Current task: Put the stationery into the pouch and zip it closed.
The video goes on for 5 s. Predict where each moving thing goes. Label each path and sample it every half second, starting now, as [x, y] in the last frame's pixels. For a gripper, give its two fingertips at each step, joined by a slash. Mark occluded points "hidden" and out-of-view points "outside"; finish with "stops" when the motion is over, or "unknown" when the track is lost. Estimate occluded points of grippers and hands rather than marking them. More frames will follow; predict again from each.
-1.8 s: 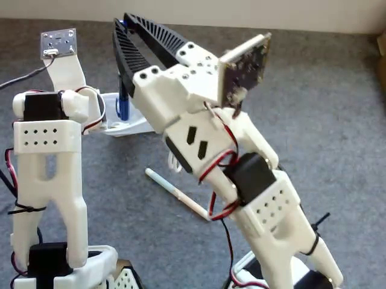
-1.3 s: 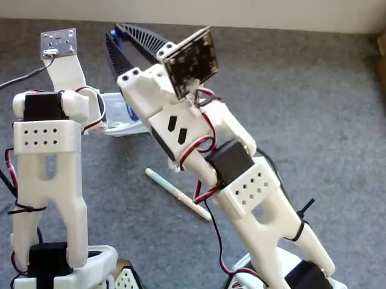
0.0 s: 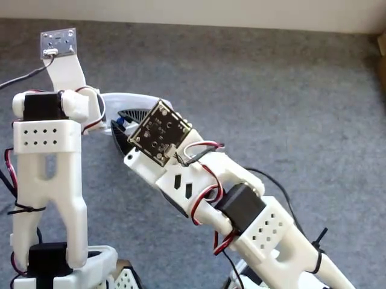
translucent zipper pouch with pull cord: [130, 114] [130, 114] [130, 114] [128, 114] [124, 112] [117, 108] stops
left gripper: [95, 117]/[100, 119] [95, 117]/[100, 119] [95, 117]/[100, 119] [93, 117]/[98, 119] [88, 116]/[93, 118] [79, 113]/[84, 116] stops
right gripper: [112, 120]/[118, 112] [119, 133]/[136, 110] [130, 143]/[151, 119] [145, 160]/[167, 137] [159, 180]/[182, 159] [156, 187]/[181, 166] [153, 188]/[177, 168] [156, 192]/[176, 175] [157, 193]/[173, 179] [160, 195]/[171, 184] [164, 197]/[171, 190]

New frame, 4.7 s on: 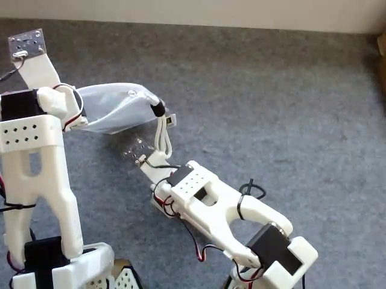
pastel blue and peach pen: hidden hidden hidden hidden hidden hidden [164, 183] [156, 168] [145, 145] [139, 122] [134, 95]
translucent zipper pouch with pull cord: [115, 108] [115, 108] [115, 108] [115, 108] [117, 108] [121, 109] [125, 110] stops
left gripper: [78, 113]/[83, 115] [78, 113]/[83, 115] [78, 113]/[83, 115] [78, 113]/[83, 115] [80, 113]/[85, 115] [85, 114]/[89, 116] [89, 115]/[94, 117] [92, 115]/[97, 118] stops
right gripper: [162, 196]/[171, 186] [165, 199]/[171, 192] [166, 201]/[173, 194] [169, 207]/[176, 200] [168, 205]/[175, 198] [162, 196]/[171, 188] [156, 185]/[166, 177] [145, 166]/[158, 157] [135, 141]/[150, 133] [129, 115]/[148, 106] [124, 85]/[145, 78]

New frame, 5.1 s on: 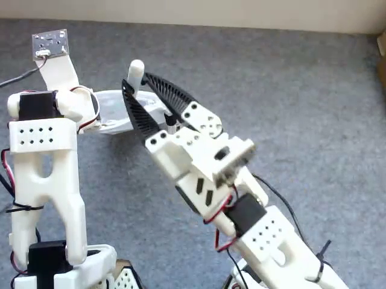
pastel blue and peach pen: [133, 89] [131, 101] [129, 112] [128, 124] [125, 124] [124, 123] stops
right gripper: [123, 79]/[144, 73] [125, 92]/[144, 81] [126, 105]/[145, 90] [128, 119]/[145, 98] [130, 120]/[137, 113] [141, 131]/[145, 128] [154, 128]/[165, 119] [163, 123]/[183, 107] [161, 130]/[183, 114] [161, 129]/[182, 113] [161, 119]/[180, 104]

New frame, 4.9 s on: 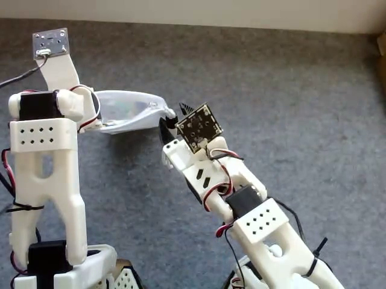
blue pen: hidden hidden hidden hidden hidden [127, 128] [135, 128] [149, 126] [163, 125] [179, 136] [195, 151]
pastel blue and peach pen: [122, 122] [122, 122] [122, 122] [123, 122] [123, 123] [132, 127] [144, 130] [157, 130] [169, 130] [183, 140] [194, 154]
translucent zipper pouch with pull cord: [127, 111] [127, 111] [127, 111] [127, 112] [128, 113] [129, 117] [139, 121] [153, 126] [167, 131] [187, 136] [209, 143]
left gripper: [93, 116]/[98, 118] [93, 116]/[98, 118] [93, 116]/[98, 118] [93, 116]/[98, 118] [93, 116]/[98, 118] [96, 114]/[101, 116] [108, 112]/[113, 115] [125, 112]/[130, 114] [142, 112]/[147, 114] [170, 115]/[174, 118] [200, 118]/[207, 125]
right gripper: [161, 117]/[180, 103] [161, 125]/[182, 110] [162, 120]/[181, 106] [163, 116]/[179, 105] [163, 122]/[174, 116] [170, 142]/[180, 137] [172, 159]/[182, 153] [170, 171]/[181, 164] [168, 183]/[181, 175] [167, 192]/[179, 182] [166, 195]/[177, 186]

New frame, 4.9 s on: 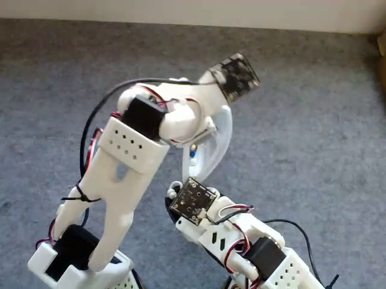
blue pen: [194, 151] [200, 154] hidden hidden hidden [218, 151] [217, 154] hidden hidden hidden hidden
translucent zipper pouch with pull cord: [206, 141] [221, 148] [227, 157] [234, 153] [241, 150] [248, 146] [248, 146] [249, 146] [249, 145] [249, 143] [250, 141]
left gripper: [197, 120]/[201, 123] [211, 108]/[228, 133] [178, 70]/[209, 100] [171, 94]/[201, 124] [164, 118]/[194, 148] [157, 141]/[187, 172] [192, 144]/[209, 179] [203, 139]/[216, 175] [208, 140]/[218, 171] [213, 145]/[220, 168] [218, 151]/[223, 164]
right gripper: [166, 196]/[176, 186] [167, 194]/[179, 184] [169, 192]/[180, 182] [184, 187]/[195, 178] [200, 181]/[210, 173] [215, 176]/[226, 169] [215, 179]/[226, 171] [216, 180]/[226, 172] [217, 180]/[228, 172] [218, 177]/[229, 170] [218, 174]/[230, 168]

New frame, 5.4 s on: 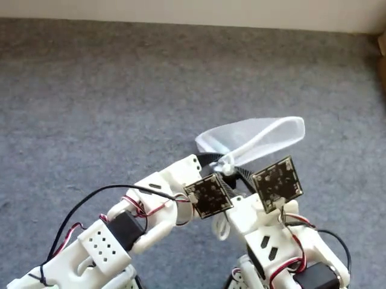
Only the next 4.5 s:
translucent zipper pouch with pull cord: [250, 140] [248, 139] [247, 138] [245, 136] [243, 134] stops
left gripper: [223, 156]/[224, 161] [222, 155]/[224, 159] [221, 154]/[223, 158] [219, 152]/[222, 156] [217, 149]/[219, 154] stops
right gripper: [218, 172]/[230, 166] [237, 158]/[247, 155] [257, 145]/[264, 143] [273, 132]/[279, 133] [253, 151]/[271, 144] [222, 166]/[253, 156] [212, 169]/[237, 162] [212, 173]/[224, 167] [223, 173]/[231, 167] [253, 155]/[262, 152]

